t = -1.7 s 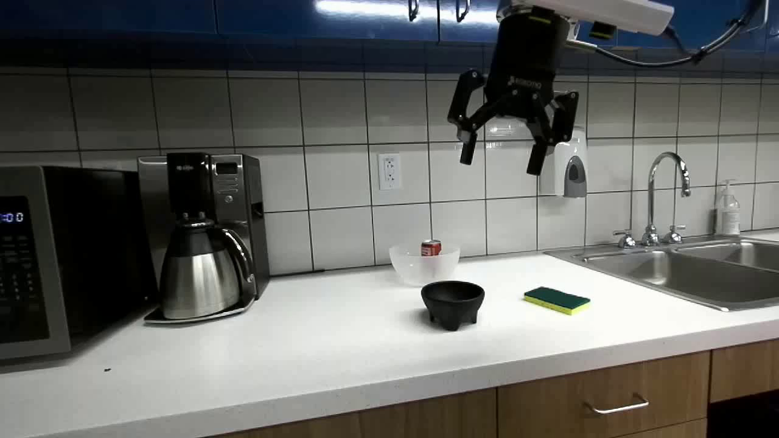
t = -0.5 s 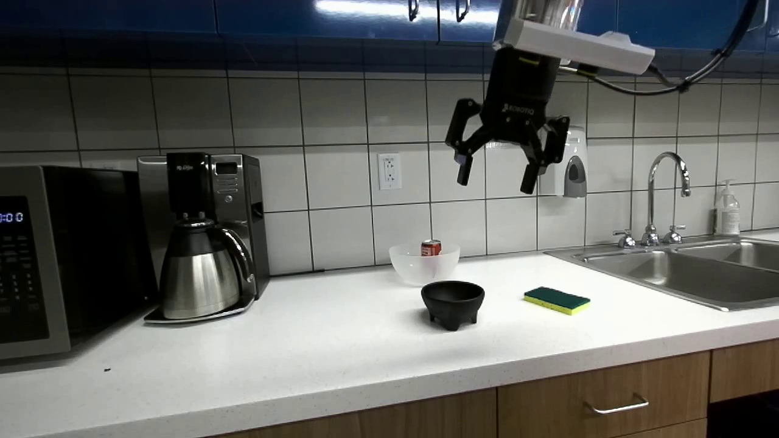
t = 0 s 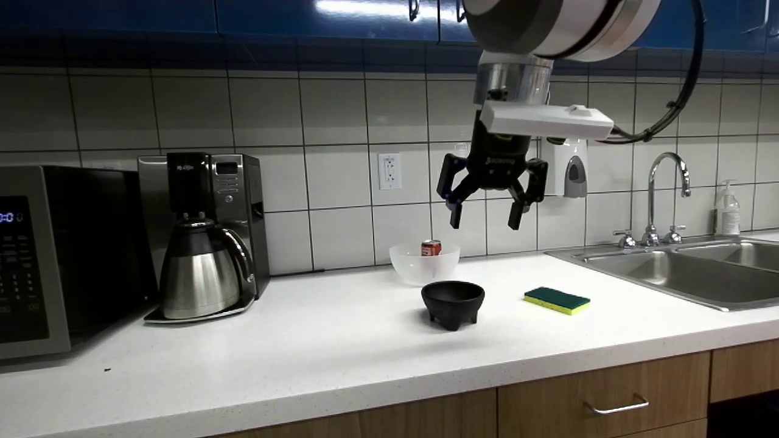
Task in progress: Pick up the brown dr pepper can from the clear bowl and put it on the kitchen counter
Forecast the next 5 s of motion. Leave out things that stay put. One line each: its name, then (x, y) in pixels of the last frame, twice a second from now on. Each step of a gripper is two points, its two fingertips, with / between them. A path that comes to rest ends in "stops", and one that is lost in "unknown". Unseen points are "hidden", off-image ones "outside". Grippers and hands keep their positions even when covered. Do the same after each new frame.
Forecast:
gripper: (510, 226)/(457, 226) (512, 227)/(465, 232) (505, 237)/(464, 240) (489, 243)/(451, 244) (471, 235)/(436, 234) (470, 236)/(436, 238) (467, 239)/(435, 243) (460, 240)/(429, 243) (451, 242)/(421, 245) stops

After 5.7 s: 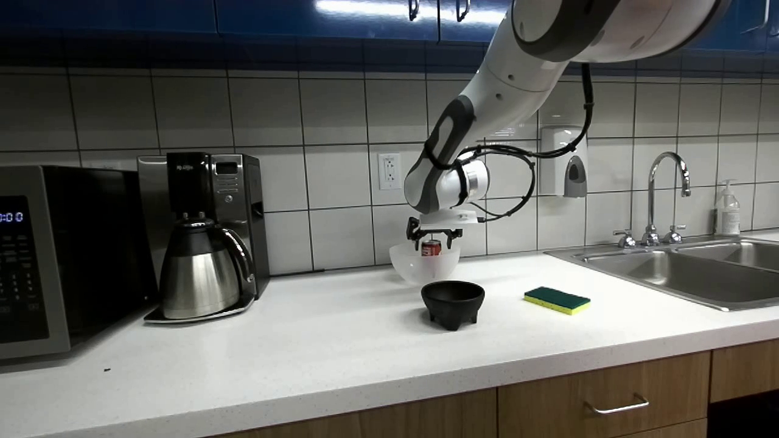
brown Dr Pepper can: (431, 258) (431, 258) (432, 258) (430, 251) (428, 244) (425, 237) (426, 230) (441, 225) (463, 223) (488, 230) (506, 246)
gripper: (447, 246)/(418, 249) (447, 248)/(418, 251) (443, 253)/(423, 255) (443, 253)/(423, 255) (440, 250)/(420, 251) (435, 236)/(416, 237) (436, 224)/(417, 224) (451, 220)/(431, 221) (474, 215)/(454, 217) (499, 222)/(478, 224) (519, 241)/(496, 243)

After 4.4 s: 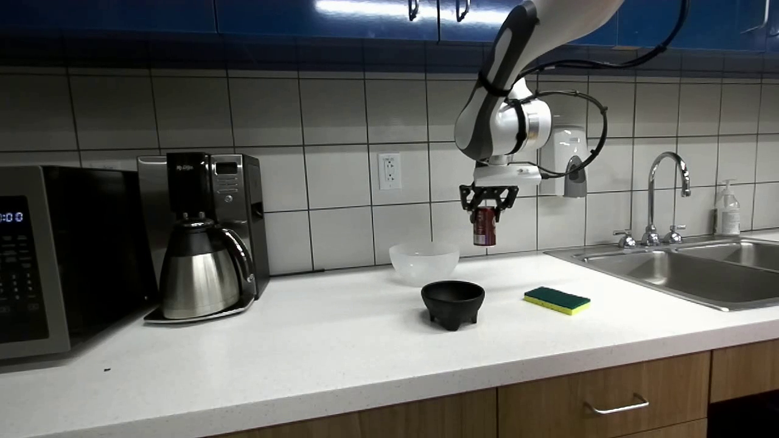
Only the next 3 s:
brown Dr Pepper can: (484, 226) (503, 243) (515, 257) (515, 263) (516, 269) stops
gripper: (495, 220)/(473, 222) (515, 238)/(493, 240) (526, 249)/(503, 251) (529, 258)/(505, 261) (527, 262)/(504, 265) (531, 260)/(500, 263) (531, 238)/(497, 242)

